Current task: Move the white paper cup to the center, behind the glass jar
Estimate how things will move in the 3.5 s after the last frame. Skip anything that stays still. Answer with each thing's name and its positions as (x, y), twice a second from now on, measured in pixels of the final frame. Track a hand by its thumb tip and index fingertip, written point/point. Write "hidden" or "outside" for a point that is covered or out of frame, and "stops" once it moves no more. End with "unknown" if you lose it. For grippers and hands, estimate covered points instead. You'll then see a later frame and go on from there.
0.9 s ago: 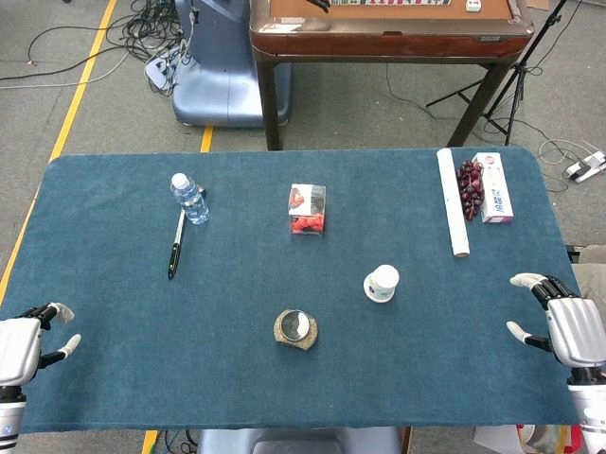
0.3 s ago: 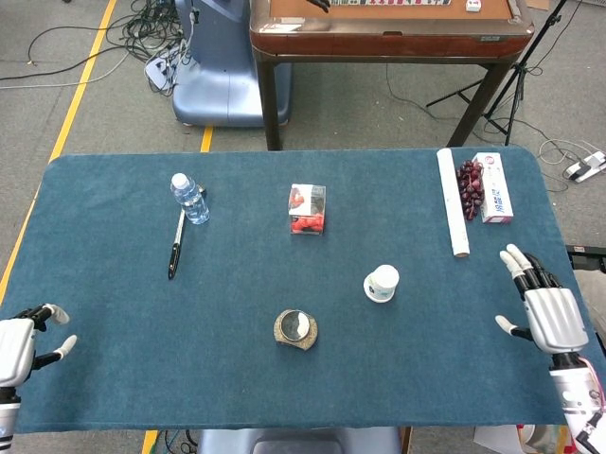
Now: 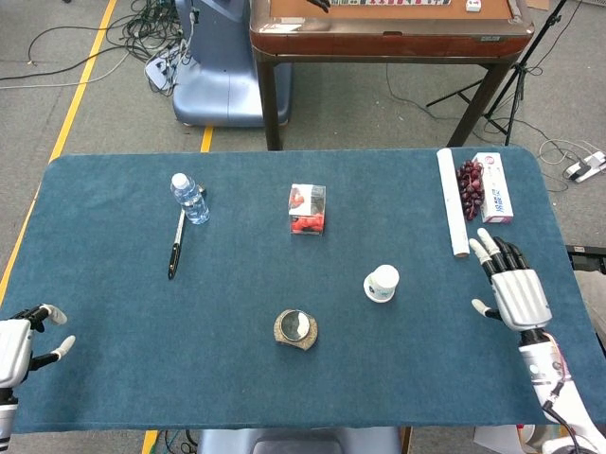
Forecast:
white paper cup: (381, 284) (381, 284) (381, 284) (353, 280) (327, 273) (304, 270) stops
left robot hand: (72, 339)/(64, 321) (72, 340)/(63, 323) (66, 340)/(58, 323) (63, 340)/(54, 323) (59, 341)/(49, 325) (56, 342)/(46, 326) (58, 343)/(49, 327) (67, 345)/(59, 330)
right robot hand: (474, 302)/(472, 241) (425, 288)/(411, 234) (394, 283)/(376, 234) (366, 279)/(346, 232) (338, 275)/(317, 228) (320, 274)/(297, 227) (364, 280)/(342, 226) (458, 298)/(443, 236)

